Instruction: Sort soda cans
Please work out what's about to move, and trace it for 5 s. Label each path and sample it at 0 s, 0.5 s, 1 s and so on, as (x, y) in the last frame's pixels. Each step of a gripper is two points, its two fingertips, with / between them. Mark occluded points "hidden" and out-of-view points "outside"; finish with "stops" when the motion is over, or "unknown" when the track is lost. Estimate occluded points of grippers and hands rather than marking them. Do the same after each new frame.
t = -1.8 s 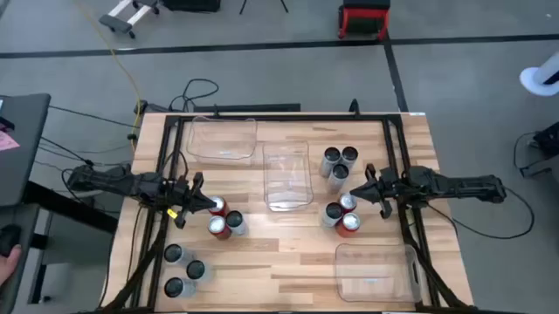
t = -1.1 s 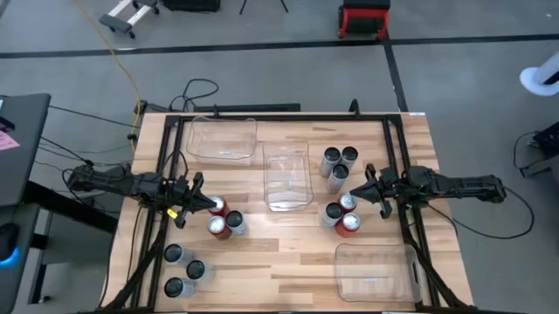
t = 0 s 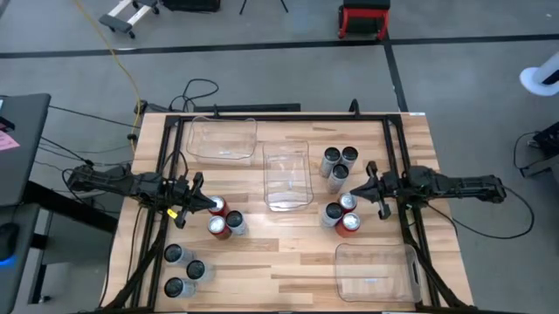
robot's left gripper: (217, 207)/(217, 207) (211, 190)/(211, 190) (211, 180)/(211, 180) (215, 172)/(215, 176) (231, 173)/(232, 189) (240, 167)/(243, 183) (239, 194)/(236, 211) (240, 205)/(238, 223) (237, 205)/(235, 229) (241, 211)/(241, 234) (241, 214)/(241, 229)
robot's right gripper: (351, 193)/(351, 191) (370, 177)/(370, 175) (376, 150)/(376, 148) (375, 138)/(376, 137) (369, 138)/(375, 129) (362, 137)/(370, 125) (354, 162)/(356, 151) (354, 165)/(355, 153) (353, 156)/(357, 145) (352, 164)/(355, 150) (352, 164)/(355, 151)

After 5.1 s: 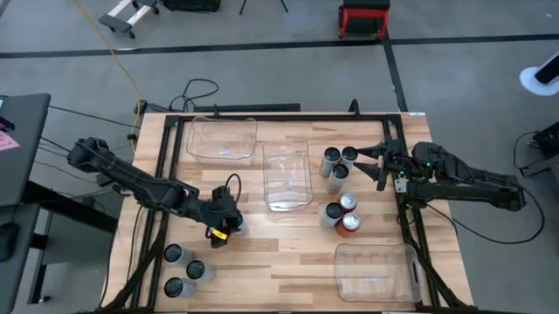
silver can with black top: (237, 222) (245, 194) (266, 152) (279, 149) stops
robot's left gripper: (241, 213)/(241, 228) (248, 181)/(249, 197) (267, 139)/(272, 153) (287, 139)/(291, 152) (282, 140)/(287, 152) (280, 141)/(287, 155) (279, 134)/(286, 152) (250, 133)/(260, 152) (226, 161)/(238, 181) (218, 197)/(227, 219) (178, 227)/(192, 245)
robot's right gripper: (352, 164)/(355, 151) (352, 163)/(356, 151) (352, 169)/(357, 156) (353, 176)/(356, 163) (353, 178)/(356, 164) (353, 177)/(356, 164) (353, 176)/(356, 163) (353, 172)/(357, 160) stops

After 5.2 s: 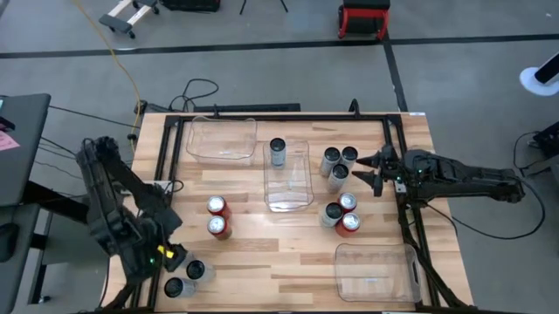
silver can with black top: (178, 256) (178, 256) (178, 256) (179, 255) (184, 242) (195, 219) (212, 195) (245, 173) (272, 168) (279, 173) (276, 172)
robot's left gripper: (171, 232)/(186, 251) (165, 244)/(180, 262) (163, 242)/(180, 260) (166, 240)/(178, 254) (167, 231)/(179, 242) (183, 201)/(194, 211) (194, 182)/(204, 192) (241, 153)/(248, 169) (271, 155)/(274, 171) stops

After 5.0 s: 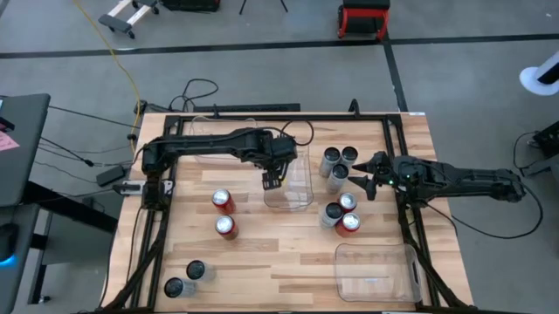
robot's left gripper: (272, 157)/(275, 172) (274, 157)/(277, 175) (265, 157)/(269, 175) (232, 169)/(241, 188) (214, 220)/(221, 241) (185, 257)/(195, 276) (170, 277)/(184, 292) (164, 289)/(179, 302) (168, 288)/(183, 303) (166, 277)/(179, 293) (167, 273)/(179, 288)

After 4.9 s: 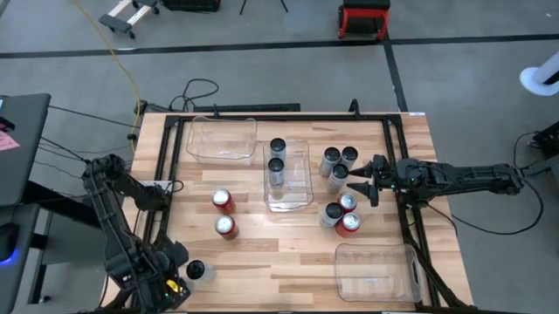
silver can with black top: (179, 288) (179, 286) (179, 286) (179, 286) (179, 286) (179, 286) (180, 284) (183, 280) (185, 270) (205, 253) (232, 219)
silver can with black top: (200, 271) (200, 271) (200, 271) (200, 271) (200, 271) (200, 271) (201, 271) (203, 269) (212, 265) (241, 250) (257, 242)
robot's left gripper: (167, 273)/(178, 288) (163, 271)/(174, 286) (167, 268)/(181, 284) (161, 269)/(180, 288) (160, 271)/(178, 292) (164, 271)/(181, 290) (164, 276)/(178, 293) (172, 274)/(183, 287) (172, 264)/(184, 278) (196, 240)/(205, 255) (216, 208)/(225, 223)

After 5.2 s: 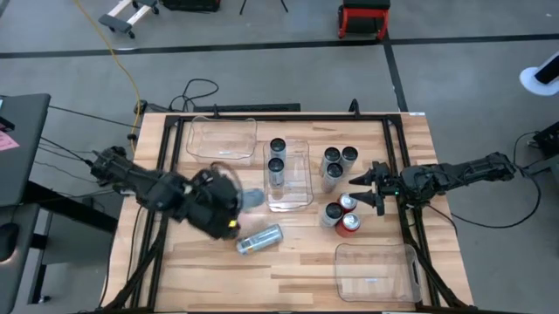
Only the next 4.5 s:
silver can with black top: (245, 201) (275, 173) (291, 158) (295, 160) (297, 162) (297, 166) (295, 171) stops
robot's left gripper: (234, 192)/(242, 208) (267, 153)/(274, 168) (282, 149)/(286, 163) (289, 150)/(291, 165) (287, 150)/(289, 165) (285, 141)/(289, 157) (276, 151)/(280, 168) (251, 197)/(255, 214) (258, 211)/(263, 227) (270, 206)/(273, 225)
robot's right gripper: (349, 196)/(349, 183) (349, 196)/(349, 183) (346, 192)/(347, 179) (344, 189)/(346, 177) (344, 189)/(346, 176) (344, 182)/(345, 168) (329, 170)/(332, 155) (317, 187)/(319, 171) (317, 194)/(317, 178) (318, 193)/(319, 178)

